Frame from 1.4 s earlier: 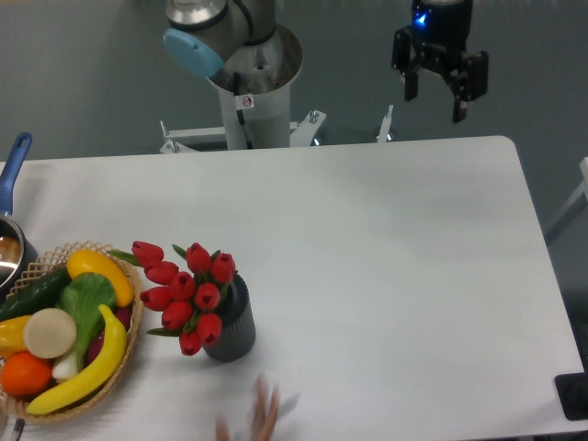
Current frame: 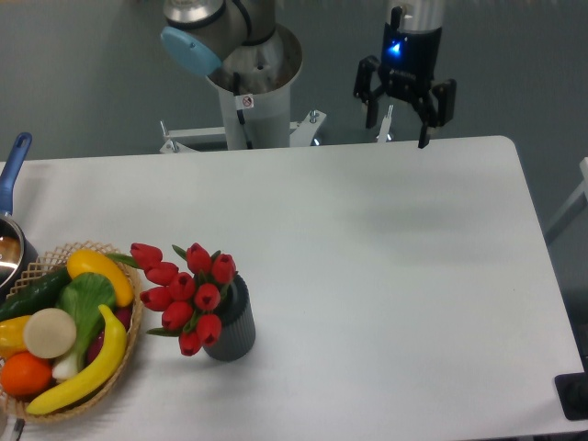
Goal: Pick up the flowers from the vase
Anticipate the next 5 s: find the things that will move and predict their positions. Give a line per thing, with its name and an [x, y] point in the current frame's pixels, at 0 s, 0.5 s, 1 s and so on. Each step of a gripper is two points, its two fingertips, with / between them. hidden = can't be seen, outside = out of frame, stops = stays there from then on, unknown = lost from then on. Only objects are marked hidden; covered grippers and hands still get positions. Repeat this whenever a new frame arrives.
red tulip bouquet: [186, 296] [186, 296] [186, 296] [186, 296] [186, 296] [186, 296] [186, 296] [186, 296] [181, 296] [174, 286] [172, 283]
dark gray ribbed vase: [226, 318] [226, 318] [226, 318] [226, 318] [226, 318] [226, 318] [226, 318] [226, 318] [225, 319] [216, 325] [211, 328]
gripper: [421, 144]/[373, 126] [394, 172]/[345, 154] [340, 212]/[295, 188] [281, 235]/[242, 204] [257, 250]/[220, 213] [248, 265]/[206, 226] [238, 296]/[200, 254] [222, 299]/[188, 256] [214, 299]/[181, 256] [206, 297]/[188, 273] [204, 294]/[193, 280]

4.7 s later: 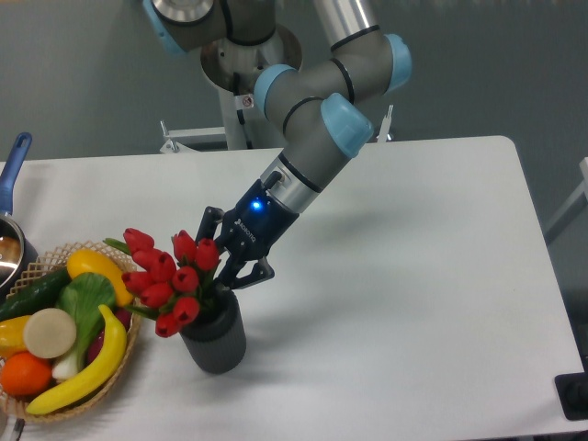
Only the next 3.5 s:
red tulip bouquet: [171, 282] [173, 284] [175, 286] [159, 269] [152, 251] [168, 235] [254, 222] [364, 216]
gripper: [206, 295]/[192, 277] [205, 294]/[195, 282] [206, 295]/[195, 283] [192, 279]/[179, 266] [180, 262]/[165, 249] [206, 251]/[188, 238] [278, 236]/[258, 224] [403, 224]/[382, 216]

